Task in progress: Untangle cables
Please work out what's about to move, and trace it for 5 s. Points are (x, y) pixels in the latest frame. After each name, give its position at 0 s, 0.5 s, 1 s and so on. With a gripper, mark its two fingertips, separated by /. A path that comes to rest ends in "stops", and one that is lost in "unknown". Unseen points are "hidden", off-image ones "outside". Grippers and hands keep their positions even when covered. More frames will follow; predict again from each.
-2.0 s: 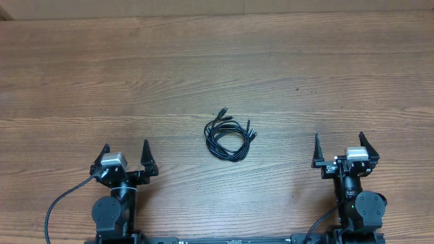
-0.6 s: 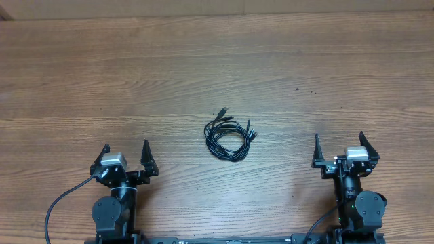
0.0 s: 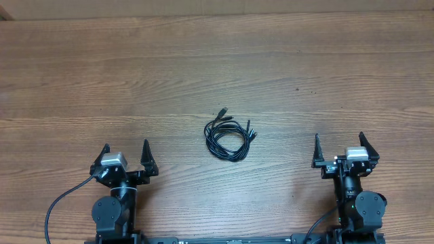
robot's left gripper: (110, 145)/(145, 141) (110, 145)/(145, 141) (113, 145)/(149, 142) (115, 150)/(150, 148) (115, 148)/(151, 146) (122, 142)/(156, 140) (126, 142)/(158, 140) (128, 143)/(160, 140) (137, 140)/(168, 140) (158, 128)/(188, 136) (159, 127)/(189, 135)

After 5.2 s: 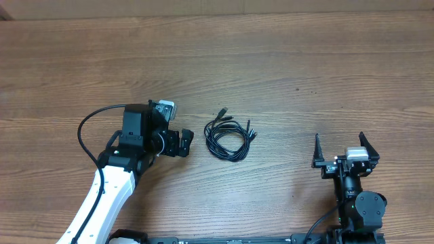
black cable bundle: (229, 138) (229, 138) (229, 138) (229, 138) (229, 138) (229, 138) (229, 138) (228, 139) (228, 140) (230, 134) (236, 117)
robot's left gripper: (163, 129)/(192, 135) (165, 140)/(194, 143) (168, 146)/(196, 143) (178, 148)/(207, 144) (184, 129)/(216, 127) (185, 140)/(216, 136) (192, 144)/(213, 141) (203, 143)/(213, 142) (210, 140)/(210, 140) (214, 126)/(214, 126) (216, 114)/(216, 114)

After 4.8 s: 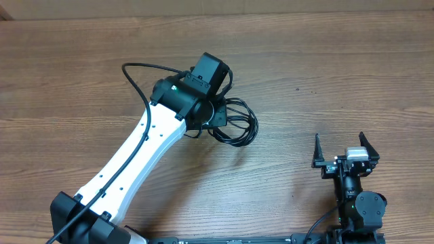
black cable bundle: (232, 122) (241, 110) (245, 107) (249, 111) (255, 114) (261, 114) (262, 114) (261, 114) (262, 111) (263, 107) (264, 102)
robot's left gripper: (213, 119)/(213, 119) (220, 110)/(220, 110) (220, 111)/(220, 111) (227, 115)/(227, 115) (231, 107)/(231, 107) (245, 112)/(245, 112) (236, 111)/(238, 111) (226, 108)/(255, 110) (222, 108)/(248, 117) (230, 98)/(242, 125) (246, 99)/(255, 127)
robot's right gripper: (318, 137)/(358, 134) (312, 137)/(344, 134) (302, 132)/(330, 129) (274, 128)/(286, 121) (271, 125)/(279, 126) (270, 127)/(275, 127) (272, 127)/(272, 127) (273, 126)/(273, 126) (278, 99)/(278, 99) stops

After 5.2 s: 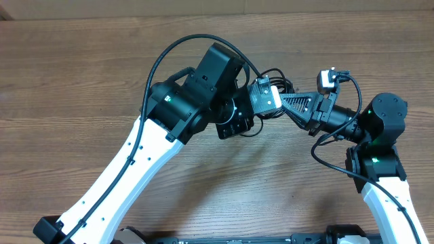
black cable bundle: (264, 100) (266, 98) (267, 96) (269, 94) (242, 94) (221, 97) (227, 105) (245, 114) (255, 118) (261, 117) (265, 115)
robot's left gripper: (252, 111)/(253, 114) (251, 103)/(251, 103) (240, 79)/(240, 79) (238, 73)/(238, 73) (235, 72)/(235, 72) (221, 73)/(221, 73) (230, 83)/(231, 83) (249, 94)/(249, 94) (263, 96)/(263, 96) (260, 97)/(260, 97) (223, 99)/(223, 100)
robot's right gripper: (277, 100)/(277, 100) (277, 99)/(277, 99) (275, 111)/(275, 111) (279, 115)/(279, 115) (281, 114)/(282, 116) (277, 106)/(289, 121) (269, 120)/(286, 110) (266, 128)/(284, 101) (270, 132)/(278, 119) (273, 134)/(273, 134) (289, 122)/(289, 122)

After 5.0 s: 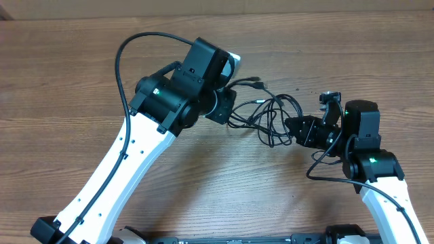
black cable bundle: (265, 115) (271, 116) (275, 114) (271, 98) (267, 94) (265, 94) (265, 96) (266, 97) (266, 100) (268, 98) (270, 97)
robot's left gripper: (223, 99)/(223, 100) (183, 97)/(188, 97) (185, 103)/(214, 96) (218, 115)/(246, 102) (222, 118)/(250, 103) (234, 116)/(268, 104) (235, 115)/(267, 106) (239, 119)/(276, 110) (243, 116)/(280, 110) (250, 114)/(286, 110) (246, 108)/(282, 102)
robot's right gripper: (289, 122)/(289, 122) (293, 121)/(293, 121) (297, 112)/(297, 112) (287, 90)/(287, 90) (281, 86)/(281, 86) (279, 89)/(279, 89) (279, 88)/(279, 88) (278, 89)/(278, 89) (279, 88)/(279, 88) (283, 83)/(283, 83) (282, 84)/(282, 84)

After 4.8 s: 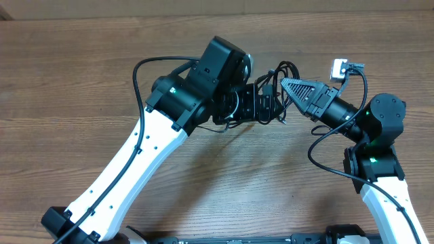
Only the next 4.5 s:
black cable bundle: (270, 96) (269, 98) (268, 99) (267, 100) (262, 110) (254, 110) (245, 107) (227, 119) (195, 140) (105, 150)
robot's left gripper: (245, 112)/(280, 107) (247, 108)/(282, 101) (252, 108)/(279, 101) (262, 110)/(272, 108) (263, 112)/(263, 112) (227, 88)/(227, 88) (175, 81)/(175, 81) (120, 110)/(121, 110) (61, 124)/(61, 124) (76, 117)/(76, 116)
robot's right gripper: (283, 83)/(283, 83) (281, 86)/(281, 86) (281, 86)/(281, 86) (281, 84)/(281, 84) (281, 91)/(281, 91) (286, 104)/(286, 104) (285, 107)/(285, 107) (278, 111)/(278, 111) (287, 107)/(287, 107) (288, 104)/(289, 106)

